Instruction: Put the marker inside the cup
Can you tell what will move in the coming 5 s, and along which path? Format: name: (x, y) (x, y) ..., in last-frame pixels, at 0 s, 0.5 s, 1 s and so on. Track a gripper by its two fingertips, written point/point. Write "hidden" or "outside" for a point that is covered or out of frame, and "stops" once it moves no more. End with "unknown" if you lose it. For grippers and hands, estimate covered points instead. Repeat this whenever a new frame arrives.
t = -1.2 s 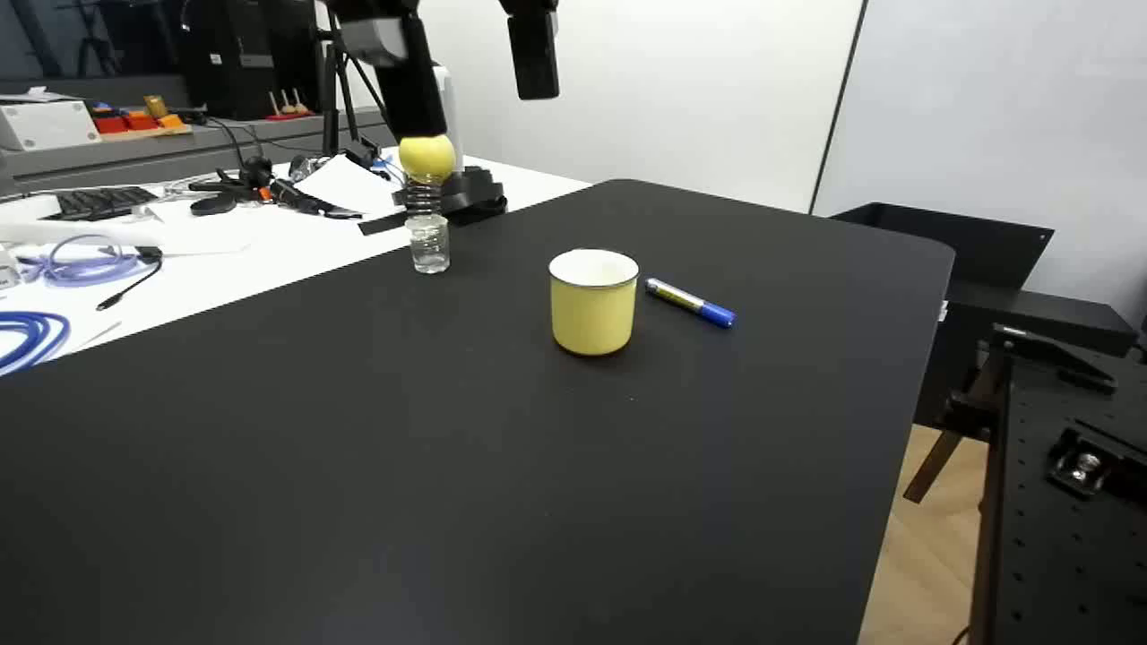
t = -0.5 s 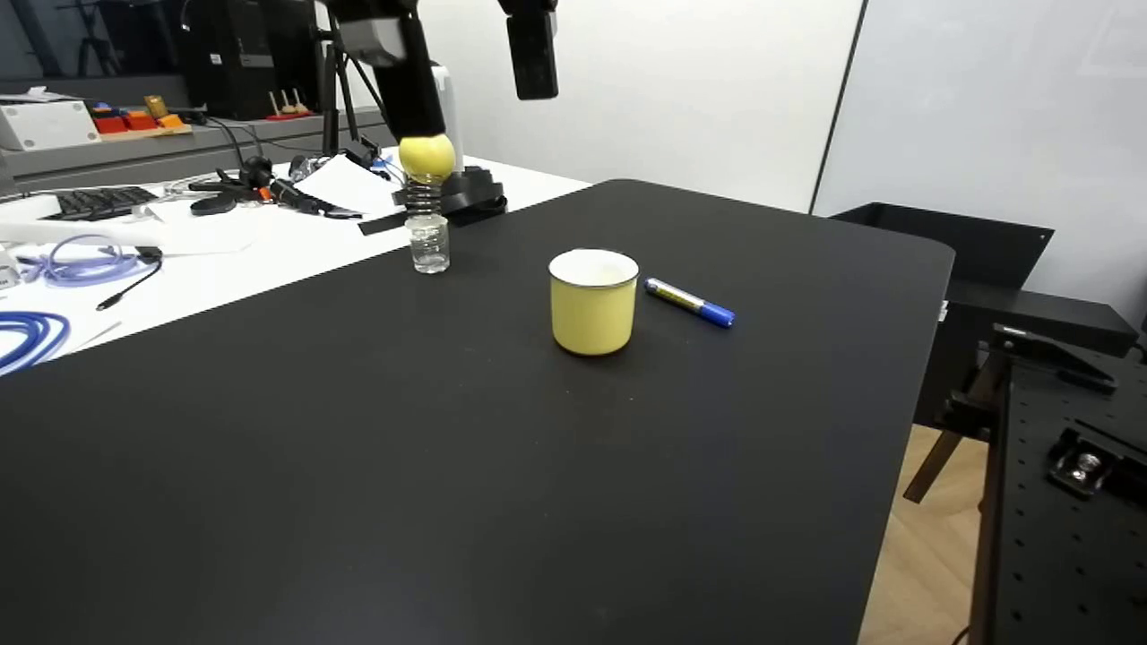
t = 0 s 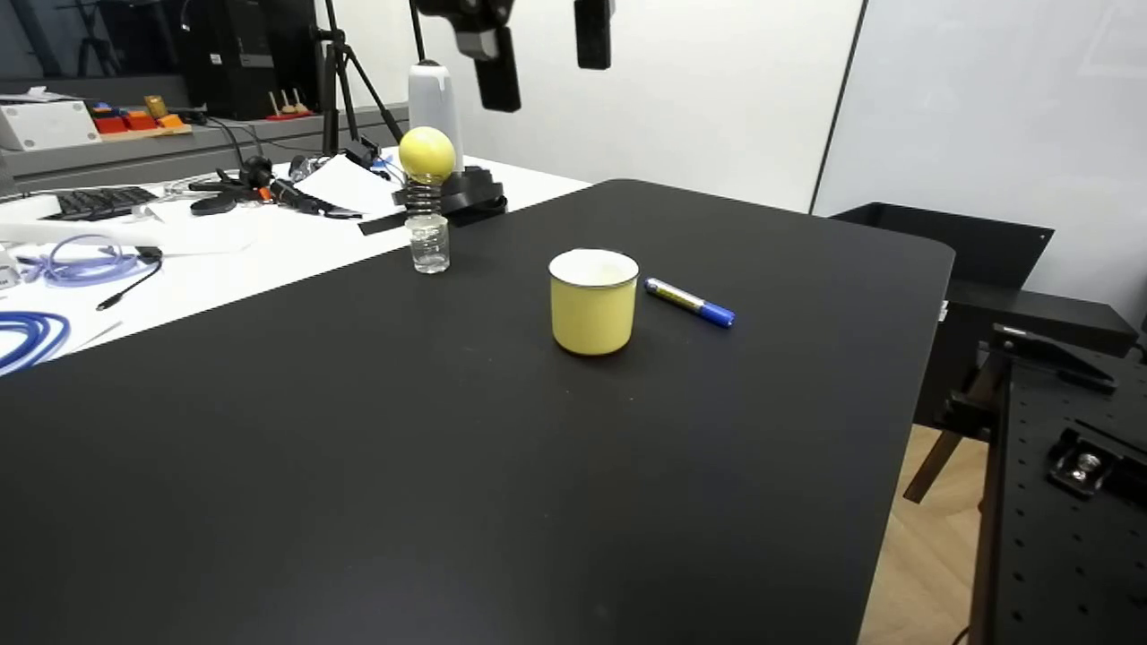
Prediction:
blue-capped marker: (690, 301) (690, 301) (690, 301) (690, 301) (690, 301) (690, 301) (690, 301) (690, 301) (691, 301) (695, 297) (694, 271)
gripper: (587, 68)/(501, 106) (720, 77)/(648, 98) (757, 88)/(684, 103) (786, 119)/(726, 113) (782, 162)/(726, 159) (768, 195)/(713, 197) (748, 239)/(701, 247) (722, 271)/(681, 284) (708, 289)/(677, 301) (695, 295)/(684, 299) (694, 292)/(686, 295)

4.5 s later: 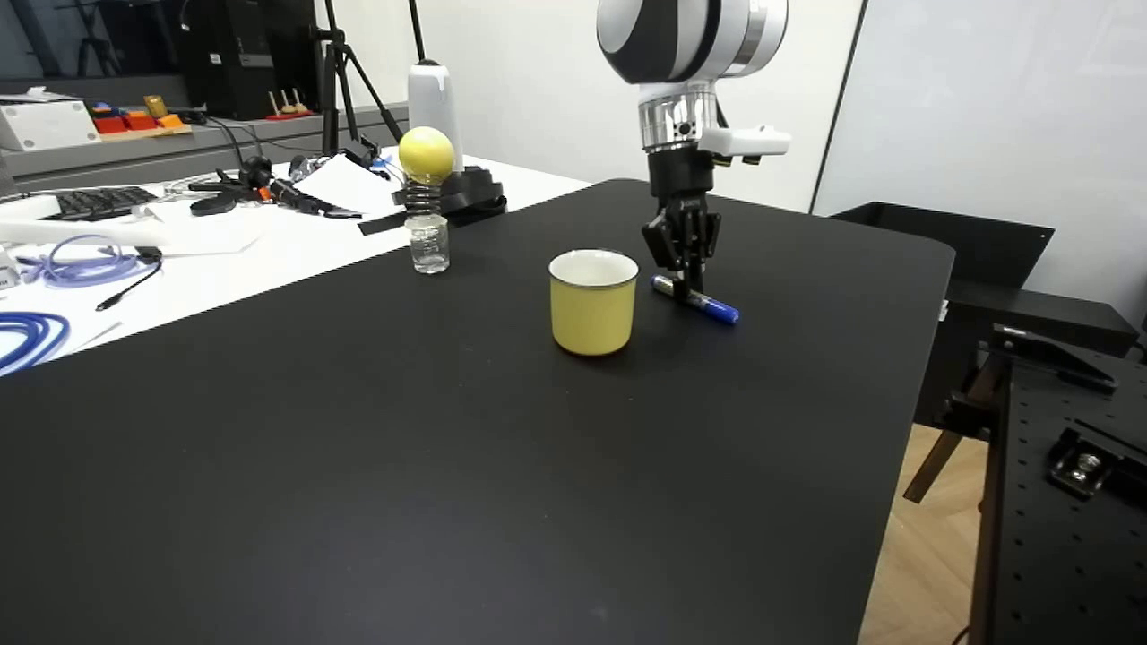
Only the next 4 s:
blue-capped marker: (695, 299) (694, 273) (692, 247) (704, 210) (719, 172) (719, 193) (694, 209) (663, 222) (633, 235)
gripper: (695, 294)/(684, 299) (694, 293)/(686, 296) (688, 249)/(680, 253) (694, 199)/(687, 203) (710, 172)/(707, 171) (712, 195)/(708, 195) (686, 225)/(683, 225) (662, 228)/(659, 229) (627, 243)/(624, 243)

